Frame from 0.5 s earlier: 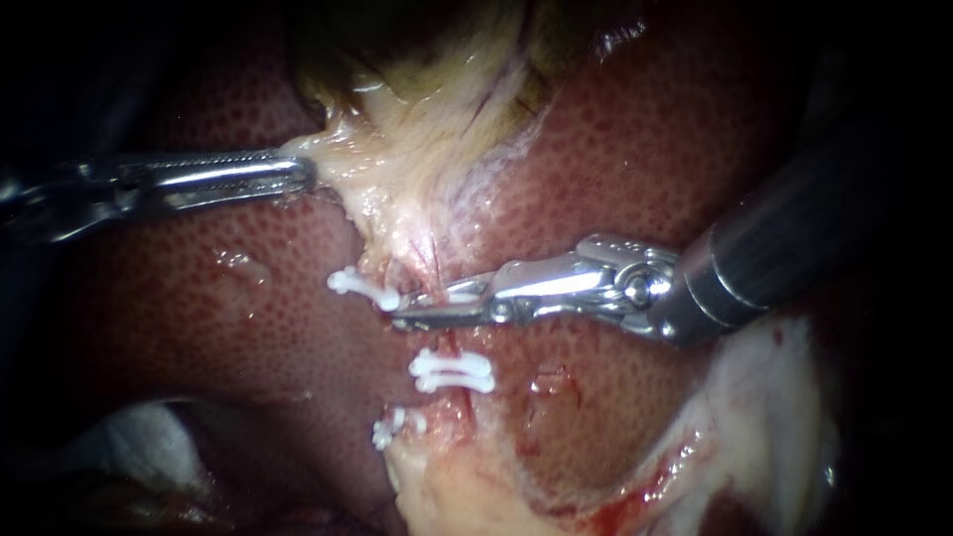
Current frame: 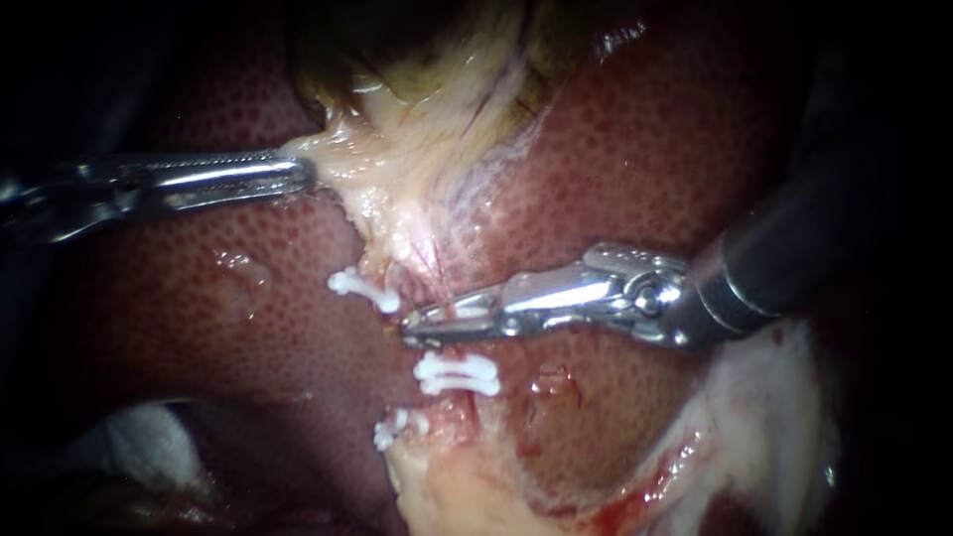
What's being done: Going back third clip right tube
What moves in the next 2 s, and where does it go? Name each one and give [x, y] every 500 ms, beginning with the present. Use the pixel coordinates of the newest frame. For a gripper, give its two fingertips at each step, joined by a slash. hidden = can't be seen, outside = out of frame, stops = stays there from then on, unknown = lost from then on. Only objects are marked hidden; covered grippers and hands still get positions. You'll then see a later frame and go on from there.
white surgical clip: [448, 319] [439, 310] [438, 313] [455, 313] [471, 313]
gallbladder with ducts: [427, 107] [427, 107] [427, 107] [437, 107] [447, 107]
left gripper: [307, 159]/[314, 179] [307, 161]/[314, 180] [304, 161]/[311, 180] [348, 176]/[357, 194] [393, 191]/[402, 209]
right gripper: [407, 320]/[404, 337] [441, 271]/[421, 335] [500, 266]/[503, 345] [530, 263]/[534, 344] [560, 260]/[564, 342]

